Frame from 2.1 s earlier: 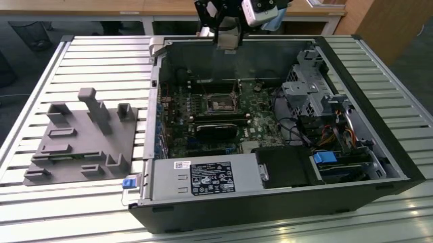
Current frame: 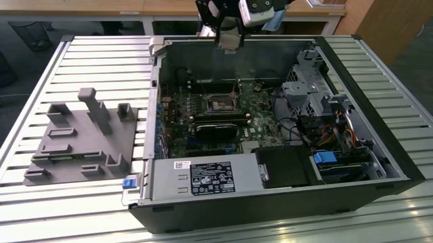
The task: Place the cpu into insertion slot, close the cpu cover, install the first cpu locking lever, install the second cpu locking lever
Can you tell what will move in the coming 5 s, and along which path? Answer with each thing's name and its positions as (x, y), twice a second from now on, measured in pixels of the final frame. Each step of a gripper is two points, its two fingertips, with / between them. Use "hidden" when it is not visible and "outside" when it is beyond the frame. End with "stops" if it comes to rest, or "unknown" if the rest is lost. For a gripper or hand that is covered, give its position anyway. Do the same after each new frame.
silver cpu chip: (229, 43) (230, 44) (230, 46) (230, 48) (229, 51) stops
gripper: (239, 50)/(219, 47) (240, 53)/(221, 50) (240, 56)/(221, 52) (239, 58)/(220, 55) (239, 61)/(219, 57) stops

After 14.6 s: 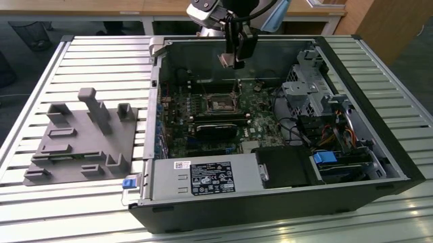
silver cpu chip: (230, 60) (230, 61) (229, 62) (229, 63) (229, 64) (229, 64) (229, 65) (229, 65) (229, 66) stops
gripper: (237, 75)/(231, 62) (237, 77)/(230, 64) (237, 77)/(230, 64) (237, 78)/(230, 65) (237, 78)/(230, 65) (236, 79)/(230, 66) (236, 79)/(230, 66) (236, 80)/(230, 67) (236, 80)/(230, 67) stops

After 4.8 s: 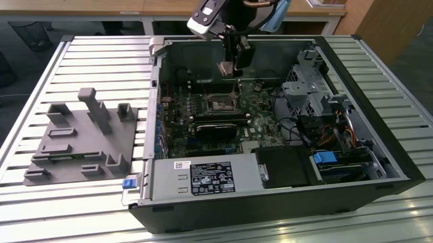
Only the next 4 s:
silver cpu chip: (229, 68) (228, 70) (226, 72) (224, 74) (223, 76) (223, 77) stops
gripper: (236, 82)/(229, 69) (234, 84)/(229, 71) (234, 86)/(230, 73) (232, 88)/(228, 75) (229, 90)/(226, 77) (229, 92)/(226, 79) stops

